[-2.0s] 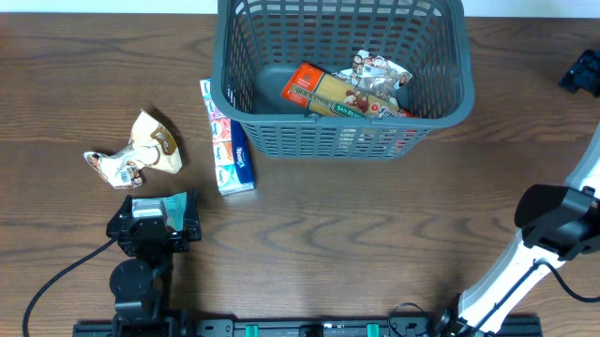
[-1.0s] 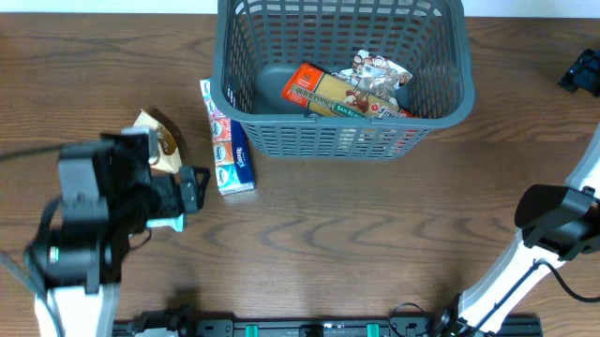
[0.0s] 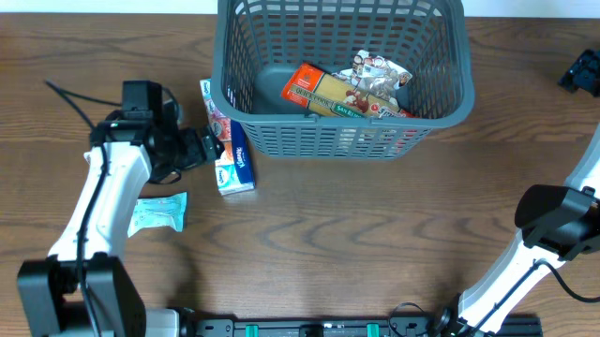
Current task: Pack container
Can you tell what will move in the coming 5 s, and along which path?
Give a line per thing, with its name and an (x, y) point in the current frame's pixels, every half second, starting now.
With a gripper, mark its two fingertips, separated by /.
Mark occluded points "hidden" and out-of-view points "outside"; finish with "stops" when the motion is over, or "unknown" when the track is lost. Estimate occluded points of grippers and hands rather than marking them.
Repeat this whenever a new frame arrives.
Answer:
multicolour tissue multipack: (227, 137) (227, 137) (227, 137) (227, 137) (227, 137) (227, 136) (223, 131) (202, 121) (167, 84) (162, 52) (261, 44)
crumpled beige snack bag: (137, 154) (137, 154) (137, 154) (137, 154) (137, 154) (137, 154) (137, 154) (136, 155) (130, 157) (125, 158) (125, 158)
robot's left gripper: (176, 164)/(217, 149) (199, 166)/(239, 159) (204, 165)/(245, 160) (201, 162)/(242, 158) (203, 165)/(244, 159) (211, 169)/(249, 164) (227, 164)/(232, 164) (201, 160)/(205, 158) (167, 131)/(172, 128) (172, 78)/(178, 76) (273, 74)/(280, 75)

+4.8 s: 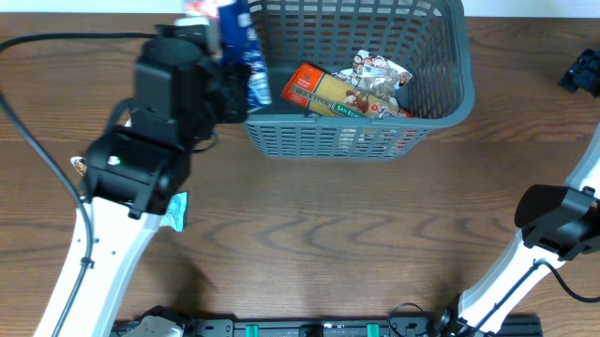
multicolour tissue multipack: (232, 45) (304, 43) (311, 47) (296, 34) (280, 21) (273, 24) (279, 36) (283, 45) (287, 54) (290, 69) (291, 70)
robot's left gripper: (236, 70)/(243, 70) (300, 66)/(306, 68) (304, 71)/(310, 72) (291, 76)/(298, 77) (268, 40)/(276, 41) (260, 41)/(268, 43) (268, 54)/(275, 55) (274, 67)/(281, 69) (270, 73)/(285, 76) (256, 61)/(304, 74) outside

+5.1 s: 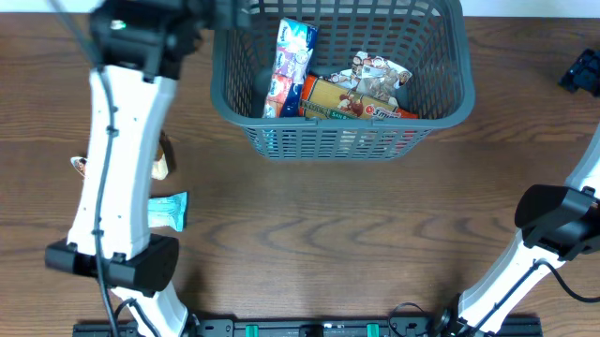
crumpled beige snack bag: (125, 158) (125, 158) (125, 158) (125, 158) (125, 158) (125, 158) (125, 158) (125, 158) (127, 159) (128, 159) (129, 119)
robot's left gripper: outside outside (19, 109)/(33, 48) (81, 156)/(68, 108) (97, 174)/(84, 132) (106, 158)/(95, 115) (126, 161)/(109, 123) (130, 172)/(110, 135) (125, 183)/(104, 148) (123, 178)/(116, 166) (120, 167)/(120, 166)

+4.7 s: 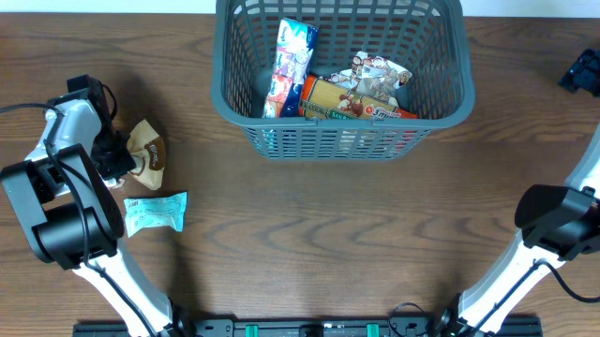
crumpled beige snack bag: (127, 159) (131, 93) (158, 36) (268, 36) (325, 62) (332, 79) (338, 79) (343, 79) stops
robot's left gripper: (118, 172)/(118, 171) (123, 143)/(123, 143) outside outside (324, 22)/(325, 22) (305, 30)/(347, 14) (212, 7)/outside (94, 156)/(108, 90) (117, 220)/(101, 166) (155, 242)/(142, 198) (158, 230)/(158, 185)

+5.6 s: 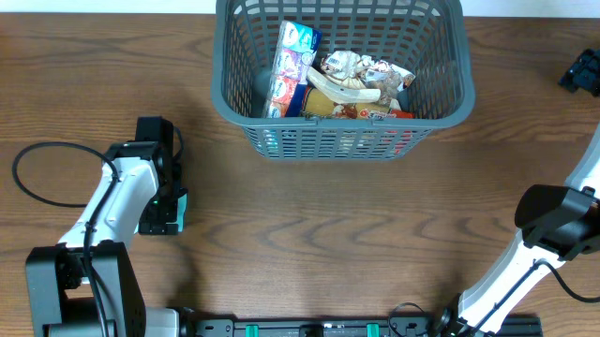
teal wipes packet: (156, 213) (156, 213) (156, 213) (156, 213) (155, 204) (153, 126) (179, 10) (233, 39) (287, 68) (317, 102) (314, 137)
robot's left gripper: (163, 230)/(167, 187) (155, 238)/(161, 195) (153, 227)/(162, 184) (155, 237)/(164, 194) (160, 216)/(160, 215) (136, 113)/(137, 112) outside (321, 19)/(322, 18) (318, 55)/(325, 53) (301, 62)/(332, 56) (277, 50)/(322, 43)

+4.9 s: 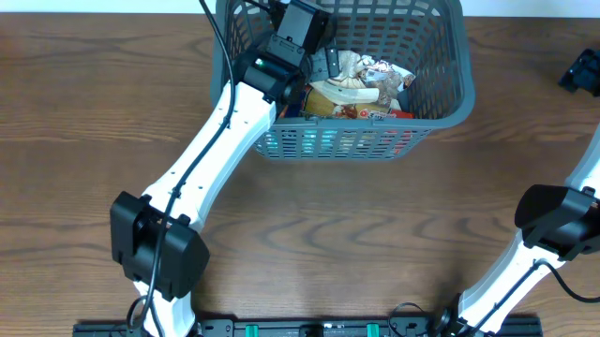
robot's left gripper: (285, 56)/(328, 50) (163, 1)/outside (45, 136)/(130, 115) outside/(83, 214) (10, 241)/(91, 218) (21, 212)/(110, 203) (114, 183)/(182, 194) (133, 187)/(191, 195) (147, 204)/(199, 209) stops

